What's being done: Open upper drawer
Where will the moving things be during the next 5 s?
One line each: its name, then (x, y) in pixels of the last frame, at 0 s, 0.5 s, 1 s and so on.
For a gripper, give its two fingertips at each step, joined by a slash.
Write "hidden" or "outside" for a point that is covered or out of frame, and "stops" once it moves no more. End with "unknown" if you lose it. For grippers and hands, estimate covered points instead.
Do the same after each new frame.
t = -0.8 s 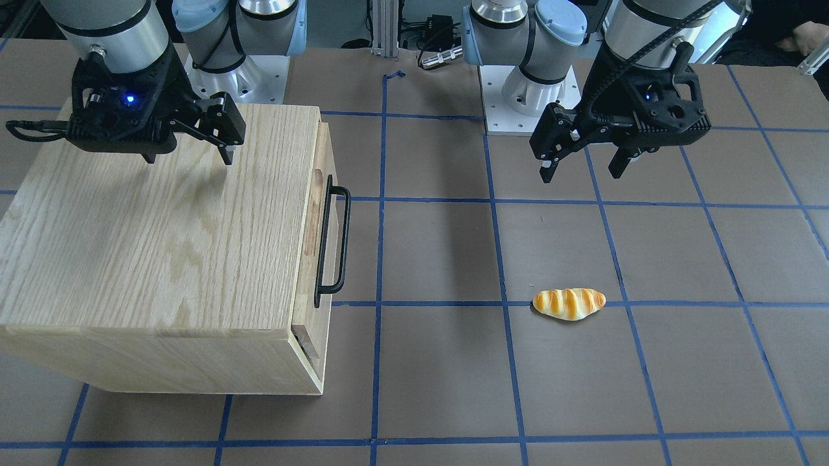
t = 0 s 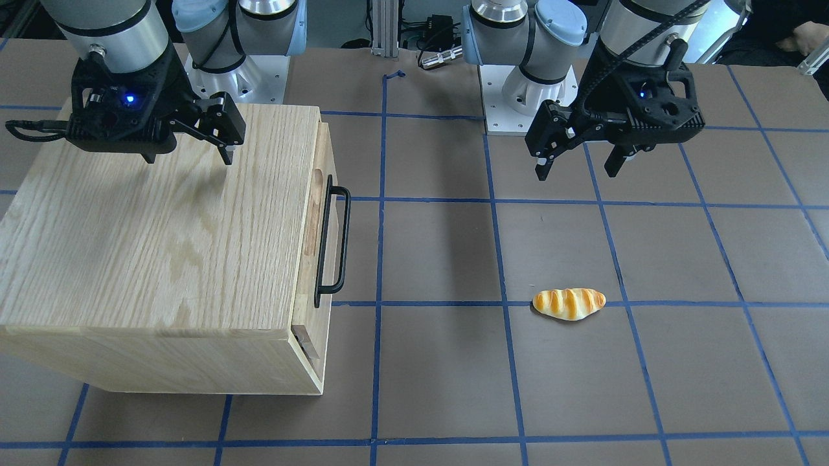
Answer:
wooden upper drawer with black handle: (218, 241) (218, 241) (218, 241) (218, 241) (219, 241) (231, 241) (243, 242) (267, 242) (314, 244) (345, 244) (375, 245)
robot's left gripper: (609, 167)/(544, 174) (608, 166)/(543, 173) (600, 168)/(535, 173) (517, 198)/(457, 194) (431, 229)/(374, 219) (401, 243)/(346, 230) (405, 253)/(351, 239) (452, 262)/(398, 253) (503, 257)/(448, 251) (545, 250)/(490, 247) (576, 228)/(521, 230)

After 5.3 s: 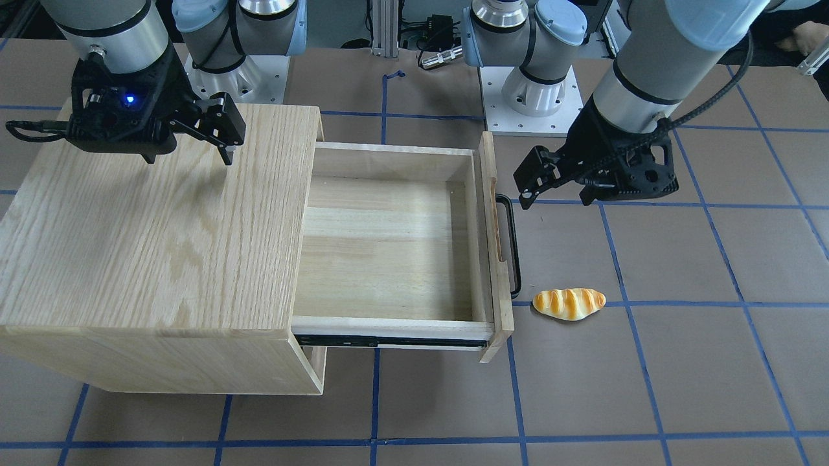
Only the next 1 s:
robot's left gripper: (585, 193)/(528, 200) (601, 141)/(541, 151) (613, 170)/(549, 176)

